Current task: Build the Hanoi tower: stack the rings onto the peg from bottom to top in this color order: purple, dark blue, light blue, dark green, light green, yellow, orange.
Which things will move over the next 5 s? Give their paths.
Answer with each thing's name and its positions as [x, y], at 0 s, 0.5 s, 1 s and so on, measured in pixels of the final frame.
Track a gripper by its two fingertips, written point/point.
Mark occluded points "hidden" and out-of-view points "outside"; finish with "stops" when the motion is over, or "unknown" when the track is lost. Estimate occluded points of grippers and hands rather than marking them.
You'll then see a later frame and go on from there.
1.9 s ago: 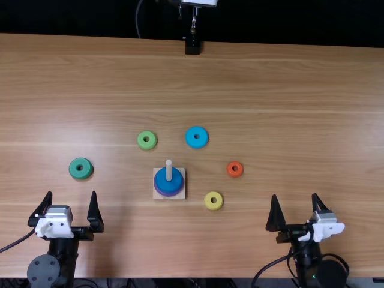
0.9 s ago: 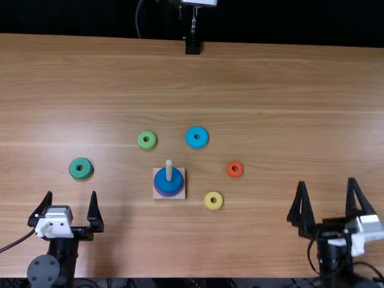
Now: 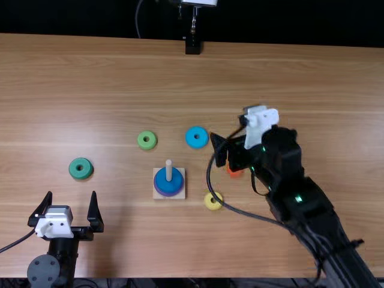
robot's right gripper: [211, 132]/[248, 120] [197, 128]/[232, 118] [180, 133]/[211, 117] [181, 139]/[210, 124] [178, 131]/[208, 116] [180, 139]/[209, 124] [180, 140]/[209, 125] [180, 143]/[209, 128] [184, 140]/[205, 130] [185, 140]/[204, 130] [190, 149]/[209, 139]

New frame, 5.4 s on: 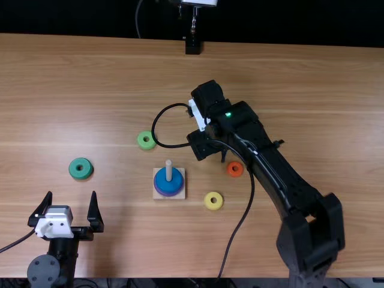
robot's right gripper: [195, 147]/[216, 136] [201, 154]/[223, 142] [183, 157]/[205, 142] [172, 153]/[194, 136] [157, 165]/[178, 147] [156, 165]/[178, 147] stops

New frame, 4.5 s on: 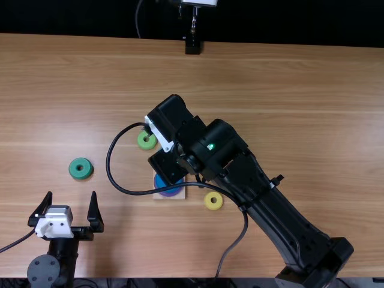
robot's right gripper: [157, 167]/[179, 149] [156, 168]/[178, 150] [156, 168]/[178, 150] [156, 168]/[178, 150] [155, 169]/[177, 152] [155, 171]/[178, 151] [150, 171]/[179, 147] [134, 149]/[166, 123] [218, 102]/[261, 87] [287, 119]/[335, 115] [304, 184]/[355, 180]

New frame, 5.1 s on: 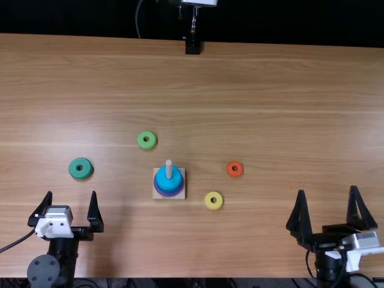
robot's left gripper: [53, 192]/[94, 192] [53, 192]/[94, 192] [53, 192]/[94, 191] [53, 192]/[94, 192] [53, 192]/[94, 191] [53, 192]/[94, 191] [52, 190]/[93, 190] [30, 178]/[80, 178] [37, 150]/[82, 155] [60, 150]/[99, 154] [64, 161]/[100, 159]
robot's right gripper: [302, 190]/[352, 185] [295, 194]/[342, 190] [286, 191]/[331, 187] [271, 196]/[310, 193] [270, 200]/[309, 197] stops

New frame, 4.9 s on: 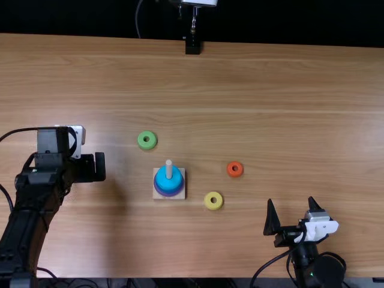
robot's left gripper: [65, 163]/[101, 161] [62, 162]/[98, 161] [64, 166]/[99, 167] [64, 168]/[99, 170] [65, 169]/[99, 171] [70, 169]/[92, 171] [68, 168]/[92, 172] [82, 163]/[107, 170] [115, 152]/[141, 159] [143, 153]/[169, 160] [152, 153]/[177, 160]

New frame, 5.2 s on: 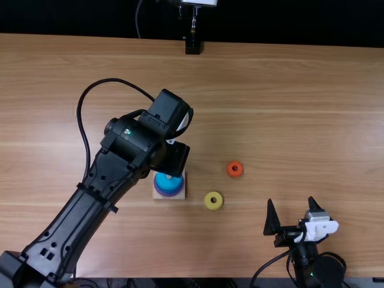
robot's left gripper: [154, 154]/[179, 161] [156, 156]/[182, 163] [156, 162]/[181, 168] [152, 166]/[182, 173] [150, 142]/[186, 147] [129, 116]/[165, 126] [129, 117]/[162, 129] [127, 130]/[158, 143] [129, 127]/[160, 140] [129, 129]/[159, 141] [135, 134]/[152, 142]

